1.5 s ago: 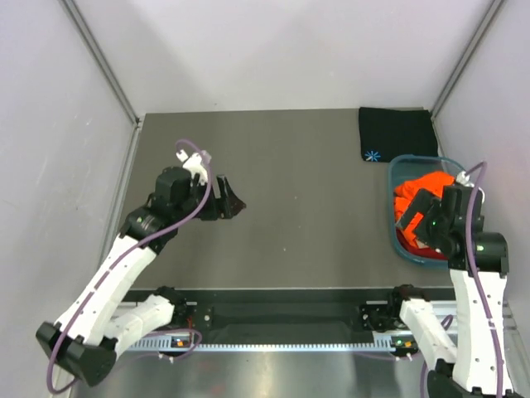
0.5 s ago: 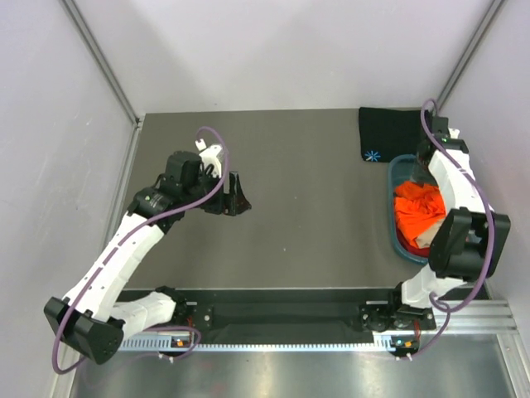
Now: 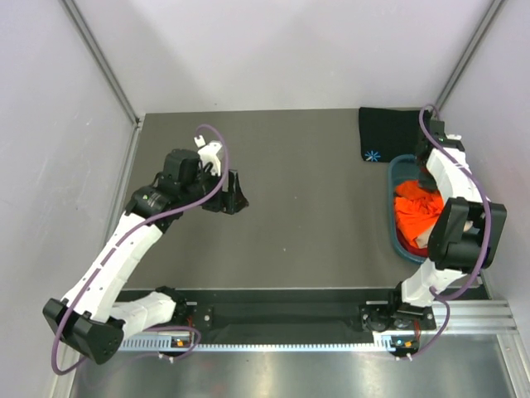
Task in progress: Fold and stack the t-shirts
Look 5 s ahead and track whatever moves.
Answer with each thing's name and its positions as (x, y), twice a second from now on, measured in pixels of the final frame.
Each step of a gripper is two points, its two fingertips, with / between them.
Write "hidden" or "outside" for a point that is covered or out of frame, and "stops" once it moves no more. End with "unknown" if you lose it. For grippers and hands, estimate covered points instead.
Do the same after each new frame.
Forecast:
orange t-shirt: (426, 207) (353, 227) (280, 247) (234, 259) (234, 259) (235, 258) (237, 256) (251, 244) (254, 220) (247, 196) (247, 160)
beige t-shirt: (436, 231) (434, 214) (431, 198) (430, 187) stops
robot's left gripper: (227, 199)/(248, 203) (215, 182)/(238, 183) (173, 181)/(197, 175) (188, 206)/(212, 197) (217, 233)/(236, 224) (214, 224)/(235, 216) (222, 222)/(226, 220) (213, 185)/(213, 185) (209, 144)/(209, 144) (188, 125)/(188, 125) (182, 61)/(182, 61)
robot's right gripper: (437, 193)/(446, 195) (424, 126)/(424, 126) (297, 130)/(299, 130) (301, 194)/(321, 191) (275, 218)/(292, 215) (294, 197)/(312, 196) (301, 199)/(305, 199) (352, 198)/(352, 198) (358, 207)/(358, 207) (358, 185)/(358, 185) (340, 139)/(340, 139)

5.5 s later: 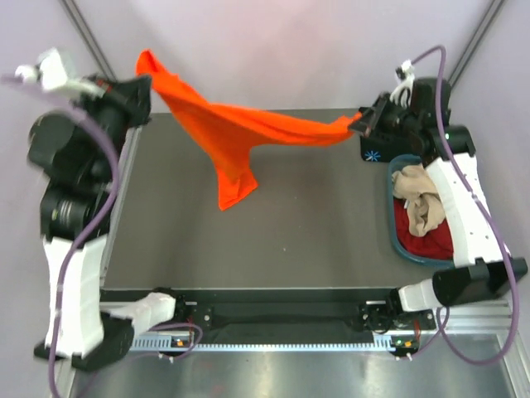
orange t-shirt: (234, 130) (275, 229) (277, 240) (277, 240) (277, 226) (275, 193) (276, 187) (276, 187) (276, 187) (277, 196) (276, 196)
robot's left gripper: (148, 76)/(148, 76) (168, 229)/(183, 218) (191, 206)/(216, 193) (219, 216)/(238, 209) (225, 174)/(225, 174) (181, 124)/(206, 116) (180, 200)/(203, 189) (190, 218)/(204, 202) (196, 203)/(196, 203) (183, 198)/(183, 198) (193, 205)/(193, 205)
robot's right gripper: (350, 127)/(350, 127) (356, 233)/(358, 233) (348, 215)/(357, 217) (331, 192)/(341, 193) (333, 182)/(333, 182) (322, 122)/(332, 125) (339, 204)/(350, 206) (345, 221)/(356, 223) (349, 221)/(349, 221) (351, 205)/(352, 205) (348, 207)/(355, 208)

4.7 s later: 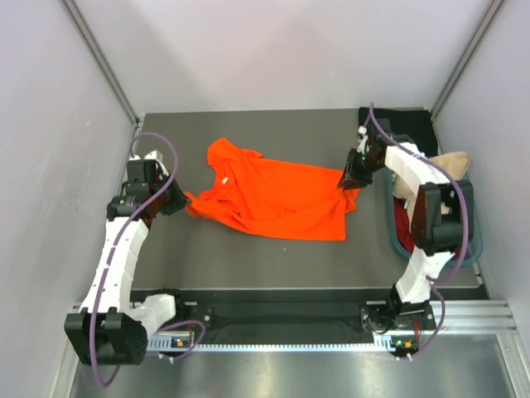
orange t-shirt: (275, 196) (276, 196) (277, 197) (275, 195) (279, 204) (279, 205) (279, 205) (279, 205) (278, 204) (268, 196) (249, 152)
robot's left gripper: (190, 201)/(190, 201) (198, 210)/(198, 210) (199, 211)/(199, 211) (199, 207)/(199, 207) (188, 242)/(209, 225) (184, 242)/(196, 227) (178, 253)/(187, 238) (182, 248)/(190, 234) (188, 241)/(190, 239) (173, 184)/(173, 184) (162, 90)/(162, 90)
robot's right gripper: (340, 187)/(344, 188) (349, 233)/(357, 235) (338, 237)/(345, 239) (345, 228)/(345, 228) (358, 253)/(358, 253) (357, 251)/(357, 251) (355, 249)/(355, 249) (354, 247)/(354, 247) (353, 246)/(353, 246) (347, 219)/(347, 219) (340, 148)/(340, 148)

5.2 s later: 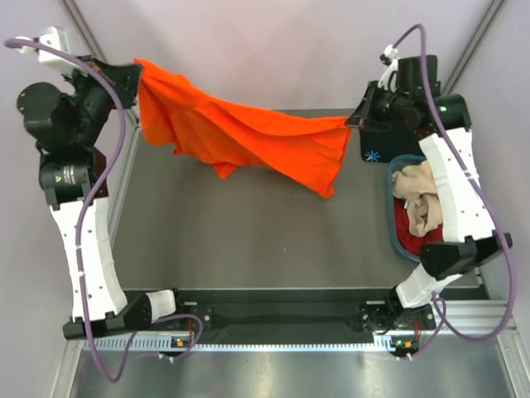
orange t-shirt: (240, 132) (209, 138) (234, 112) (242, 68) (241, 90) (253, 152) (266, 214) stops
robot's left gripper: (138, 63)/(138, 63) (63, 25)/(63, 25) outside outside outside (89, 36)/(89, 36) (199, 125)/(199, 125) (203, 116)/(203, 116) (191, 128)/(210, 124) (177, 172)/(189, 166) (187, 199)/(191, 196)
robot's right gripper: (347, 123)/(347, 123) (380, 77)/(380, 77) (348, 42)/(348, 42) (361, 35)/(361, 35) (393, 65)/(393, 65) (369, 107)/(369, 107) (338, 144)/(338, 144) (334, 125)/(334, 125) (338, 130)/(338, 130) (338, 141)/(338, 141) (338, 139)/(338, 139)

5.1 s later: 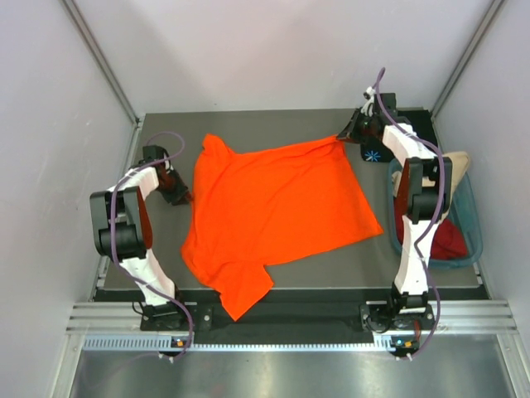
orange t-shirt: (268, 212) (268, 212) (265, 214) (261, 218) (257, 221) (257, 221) (257, 218) (257, 212) (255, 206) (253, 199) (254, 206)
robot's left gripper: (188, 202)/(192, 199) (188, 199)/(192, 196) (167, 201)/(167, 201) (147, 209)/(147, 209) (162, 165)/(175, 157) (198, 168)/(209, 163) (201, 167)/(204, 166) (192, 141)/(192, 141) (187, 126)/(187, 126) (180, 122)/(180, 122) (180, 142)/(180, 142)
robot's right gripper: (338, 139)/(338, 139) (338, 139)/(338, 139) (339, 139)/(339, 139) (338, 145)/(338, 145) (339, 153)/(339, 153) (339, 150)/(339, 150) (339, 148)/(339, 148) (336, 133)/(336, 133) (330, 132)/(330, 132) (329, 130)/(329, 130) (337, 137)/(337, 137)

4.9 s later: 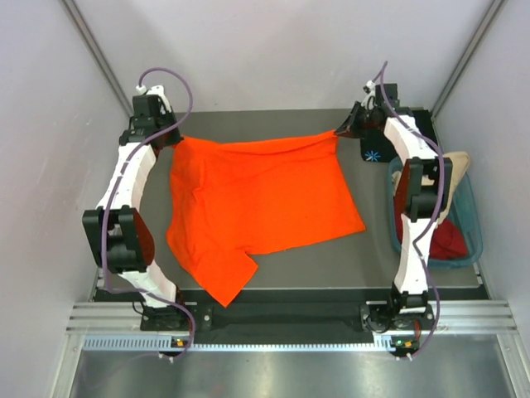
orange t-shirt: (253, 204) (254, 220) stops
robot's left gripper: (179, 136)/(179, 136) (180, 171)/(180, 171) (184, 200)/(185, 200) (167, 205)/(186, 192) (167, 198)/(179, 187) (172, 199)/(183, 188) (178, 204)/(184, 197) (181, 196)/(181, 196) (176, 198)/(177, 196) (169, 204)/(177, 193) (180, 219)/(187, 210)
robot's right gripper: (336, 135)/(336, 135) (339, 171)/(339, 171) (342, 177)/(342, 177) (341, 175)/(346, 177) (338, 163)/(344, 165) (335, 166)/(341, 168) (335, 165)/(341, 167) (335, 168)/(340, 170) (340, 171)/(346, 174) (340, 186)/(347, 188) (344, 188)/(350, 190)

